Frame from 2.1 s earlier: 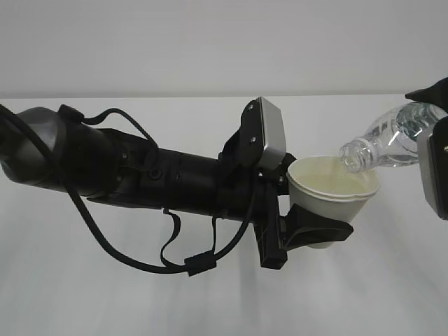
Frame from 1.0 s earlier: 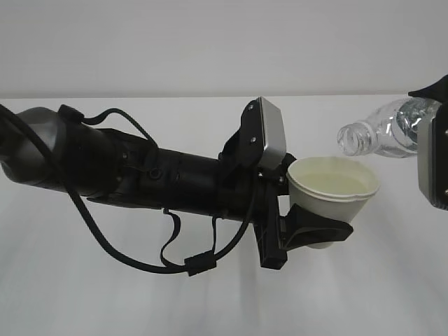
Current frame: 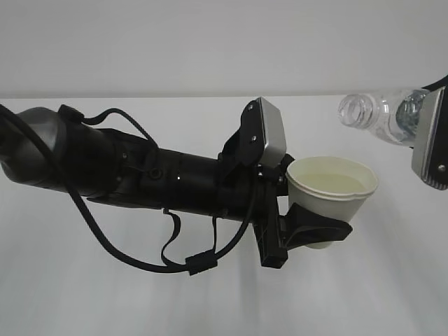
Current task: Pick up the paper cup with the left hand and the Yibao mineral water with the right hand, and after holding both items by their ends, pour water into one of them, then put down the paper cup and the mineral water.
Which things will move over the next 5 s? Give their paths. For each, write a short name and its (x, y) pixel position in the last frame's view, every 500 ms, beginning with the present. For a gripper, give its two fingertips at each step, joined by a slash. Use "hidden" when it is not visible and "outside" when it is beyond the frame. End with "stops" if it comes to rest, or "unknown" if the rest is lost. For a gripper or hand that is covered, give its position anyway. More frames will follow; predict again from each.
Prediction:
white paper cup: (329, 198) (331, 192) (315, 178) (285, 159) (251, 140) (217, 127) (181, 119) (146, 112) (125, 112) (120, 121) (115, 131)
clear water bottle with green label: (404, 118) (402, 115) (402, 112) (402, 111) stops
robot's left gripper: (336, 195)/(347, 228) (339, 188)/(351, 219) (327, 176)/(340, 204) (289, 152)/(303, 174) (259, 136)/(272, 156) (224, 122)/(237, 139) (186, 110)/(199, 124) (149, 106)/(162, 119) (128, 109)/(142, 121) (125, 123)/(138, 135) (121, 129)/(135, 139)

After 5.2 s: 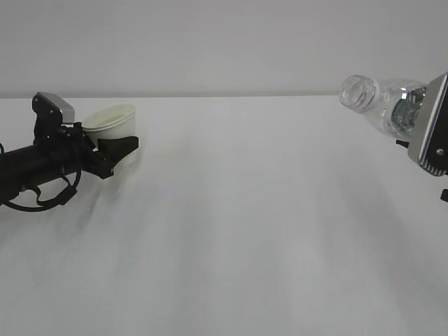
white paper cup: (113, 134) (114, 141) (115, 148) (116, 152) (116, 152) (116, 153) stops
robot's left gripper: (120, 130)/(134, 140) (118, 140)/(132, 148) (119, 147)/(133, 156) (118, 146)/(134, 156) (116, 143)/(137, 157) (117, 144)/(138, 158) (118, 145)/(137, 157) (112, 148)/(132, 160) (108, 153)/(125, 167) (95, 175)/(112, 187) (80, 157)/(98, 170)
robot's right gripper: (402, 139)/(415, 97) (402, 139)/(415, 97) (402, 139)/(415, 97) (401, 139)/(414, 97) (400, 139)/(413, 98) (400, 139)/(412, 98) (400, 139)/(412, 98) (400, 139)/(412, 98) (400, 139)/(412, 98) (399, 139)/(412, 98) (393, 139)/(409, 100)

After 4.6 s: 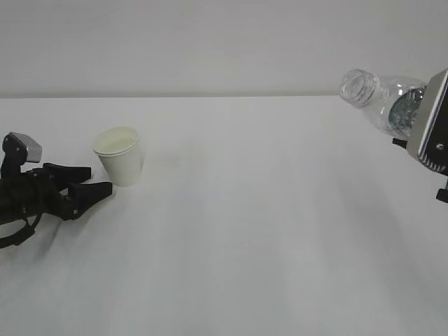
clear water bottle with green label: (400, 106) (398, 103) (398, 98) (398, 95) (399, 91) (400, 88) (402, 84) (395, 97) (384, 112) (377, 118) (373, 118)
robot's left gripper: (92, 174)/(109, 186) (79, 157)/(97, 170) (65, 145)/(84, 158) (61, 129)/(79, 142) (61, 124)/(77, 136) (53, 98)/(69, 112) (52, 88)/(65, 102) (46, 75)/(58, 86) (47, 77)/(58, 87) (49, 81)/(60, 93) (51, 85)/(61, 97)
robot's right gripper: (399, 139)/(412, 98) (392, 139)/(409, 100) (384, 139)/(405, 101) (379, 135)/(402, 100) (375, 132)/(400, 98) (375, 129)/(401, 97) (375, 127)/(402, 96) (367, 136)/(395, 111) (348, 151)/(374, 129) (346, 147)/(372, 129) (339, 144)/(365, 130)

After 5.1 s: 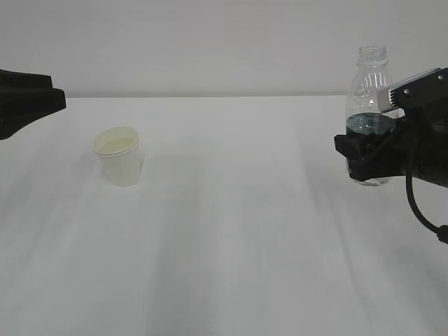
clear water bottle with green label: (372, 118) (383, 115) (382, 128) (373, 140) (362, 133) (357, 129) (352, 127) (348, 126) (346, 128) stops
robot's right gripper: (339, 143)/(366, 130) (348, 134)/(376, 126) (348, 143)/(377, 137) (341, 155)/(369, 149) (333, 147)/(359, 141) (328, 143)/(353, 138) (325, 140)/(350, 134) (321, 138)/(345, 133) stops

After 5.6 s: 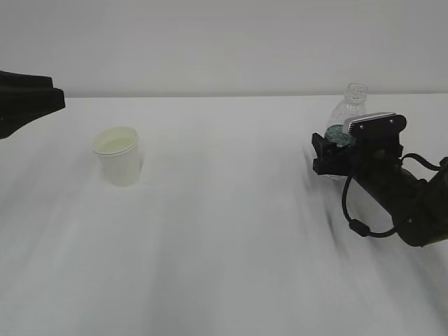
robot's left gripper: (52, 87)/(60, 96) (51, 84)/(60, 93) (44, 69)/(53, 76) (30, 42)/(40, 48) (18, 20)/(28, 25) (15, 15)/(25, 18) (13, 11)/(22, 13) (8, 2)/(17, 4) outside outside outside
robot's right gripper: (316, 140)/(347, 133) (324, 143)/(357, 136) (338, 135)/(374, 127) (362, 121)/(402, 114) (371, 117)/(413, 109) (373, 130)/(415, 121) (378, 118)/(421, 109) (385, 109)/(430, 100) stops

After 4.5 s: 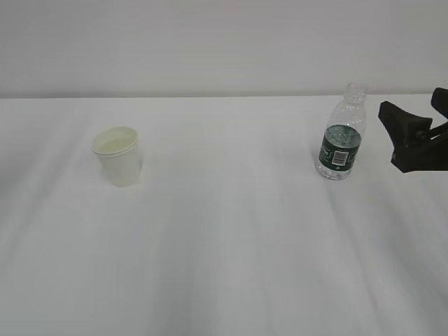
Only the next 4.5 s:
robot's right gripper: (386, 110)/(432, 97) (386, 111)/(432, 98) (385, 114)/(431, 100) (385, 115)/(431, 101) (385, 115)/(431, 101) (389, 112)/(435, 97) (407, 104)/outside (432, 90)/outside outside outside

